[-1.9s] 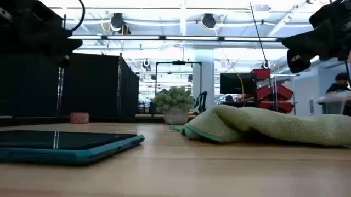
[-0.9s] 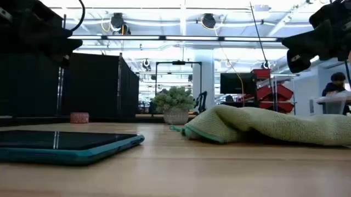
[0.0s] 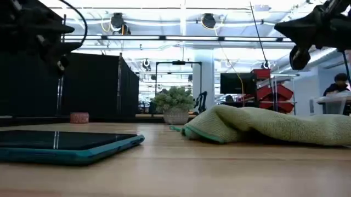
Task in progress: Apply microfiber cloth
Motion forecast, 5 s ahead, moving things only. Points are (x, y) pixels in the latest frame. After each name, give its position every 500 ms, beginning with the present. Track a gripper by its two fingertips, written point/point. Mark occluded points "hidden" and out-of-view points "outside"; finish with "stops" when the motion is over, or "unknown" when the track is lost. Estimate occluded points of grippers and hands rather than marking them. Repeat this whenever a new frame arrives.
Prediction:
teal tablet: (58, 145) (58, 145) (58, 145) (58, 145) (58, 145) (55, 144) (49, 141) (49, 141) (51, 142) (61, 141) (66, 141)
left gripper: (75, 29)/(82, 44) (77, 31)/(84, 45) (72, 40)/(80, 53) (44, 61)/(61, 67) (16, 91)/(32, 92) (2, 113)/(20, 113) (8, 126)/(31, 128) outside outside outside outside
right gripper: (274, 25)/(275, 28) (243, 9)/(244, 11) (185, 10)/(186, 14) (156, 19)/(157, 22) (141, 96)/(146, 102) (133, 139)/(139, 146) (133, 131)/(137, 135) (130, 83)/(146, 97) (115, 108)/(144, 130) (108, 122)/(141, 144) (106, 121)/(140, 144)

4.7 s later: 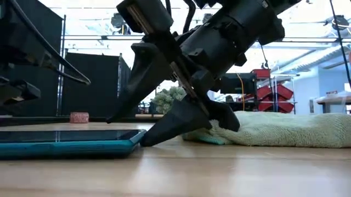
teal tablet: (67, 141) (66, 141) (62, 130) (65, 118) (67, 135) (74, 156) (74, 156) (80, 150) (111, 122) (149, 85) (190, 46)
green microfiber cloth: (268, 130) (268, 130) (267, 130) (267, 129) (267, 129) (267, 129) (267, 129) (265, 130) (260, 131) stops
left gripper: outside outside outside outside (14, 127)/(33, 129) (7, 116)/(30, 121) outside outside (34, 155)/(45, 153) outside outside
right gripper: (107, 121)/(140, 144) (106, 121)/(139, 144) (108, 102)/(135, 127) (111, 89)/(138, 110) (123, 100)/(150, 122) (129, 101)/(153, 124) (118, 117)/(140, 139) (101, 117)/(126, 138) (66, 96)/(89, 129) (110, 73)/(126, 93) (174, 49)/(180, 51)

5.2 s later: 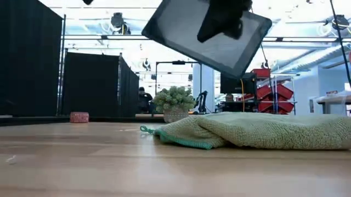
teal tablet: (206, 30) (212, 28) (225, 20) (222, 28) (218, 37) (224, 38) (239, 49) (222, 34) (185, 36) (171, 39) (166, 33)
green microfiber cloth: (259, 131) (259, 131) (259, 131) (259, 131) (259, 131) (259, 131) (258, 132) (225, 126) (196, 124) (193, 124) (190, 124)
orange Lysol spray bottle: hidden hidden hidden hidden hidden hidden (349, 55) (332, 66) (284, 63) (285, 63) (303, 66)
left gripper: outside (168, 12)/(164, 10) (212, 18)/(215, 8) (211, 27)/(211, 22) (205, 31)/(203, 25) (206, 25)/(204, 20) (213, 32)/(211, 26) (198, 16)/(196, 11) (173, 21)/(171, 18) (157, 20)/(155, 16) (149, 12)/(147, 9)
right gripper: (200, 40)/(202, 34) (207, 38)/(209, 32) (223, 30)/(225, 24) (240, 25)/(235, 16) outside outside outside outside (296, 55)/(307, 85) (296, 47)/(307, 77) outside

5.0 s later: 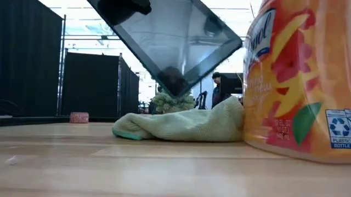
teal tablet: (166, 33) (169, 1) (172, 4) (180, 17) (192, 19) (206, 13) (214, 7) (219, 3) (222, 1) (222, 2) (222, 5)
orange Lysol spray bottle: (303, 66) (303, 66) (303, 66) (302, 66) (300, 66) (297, 66) (295, 66) (294, 66) (298, 62) (321, 53) (335, 66)
left gripper: (149, 12)/(147, 9) outside outside (168, 8)/(165, 4) (178, 12)/(175, 8) (188, 7)/(186, 4) (198, 5)/(195, 2) (206, 4)/(204, 1) (212, 3)/(209, 1) (211, 4)/(209, 2) (211, 7)/(208, 4)

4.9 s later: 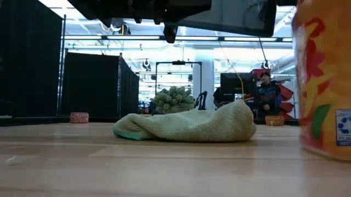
teal tablet: (222, 4) (222, 5) (218, 8) (198, 21) (178, 34) (162, 44) (161, 45) (160, 46) (157, 48) (149, 53) (141, 58)
green microfiber cloth: (190, 124) (190, 124) (190, 124) (190, 124) (190, 124) (190, 124) (190, 124) (190, 124) (201, 124) (229, 124) (258, 125)
orange Lysol spray bottle: (335, 66) (339, 66) (343, 66) (323, 68) (303, 70) (285, 71) (275, 70) (262, 77) (253, 83) stops
left gripper: (211, 7)/(208, 3) (211, 8)/(208, 4) (207, 10)/(204, 6) (187, 18)/(184, 15) (167, 27)/(164, 23) (151, 34)/(147, 30) (149, 35)/(146, 32) (149, 36)/(145, 33) (146, 39)/(143, 36) (140, 46)/(136, 44) (134, 53)/(130, 52)
right gripper: outside outside outside outside outside (312, 67)/(328, 97) (291, 22)/(293, 68) (275, 26)/(265, 74) (273, 58)/(261, 96) (287, 85)/(287, 107) (302, 112)/(313, 118)

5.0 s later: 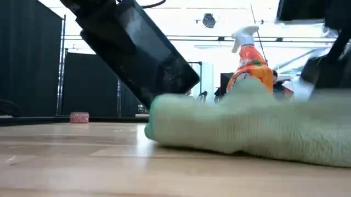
teal tablet: (141, 58) (156, 44) (170, 29) (182, 16) (185, 9) (189, 1) (192, 0) (192, 4) (194, 1) (193, 0) (192, 2)
green microfiber cloth: (258, 125) (257, 81) (256, 36) (255, 1) hidden hidden (266, 1) (220, 8) (284, 1) hidden hidden
left gripper: (134, 53)/(130, 52) (144, 37)/(141, 36) (154, 21)/(151, 19) (162, 9)/(160, 6) outside outside outside outside outside outside outside

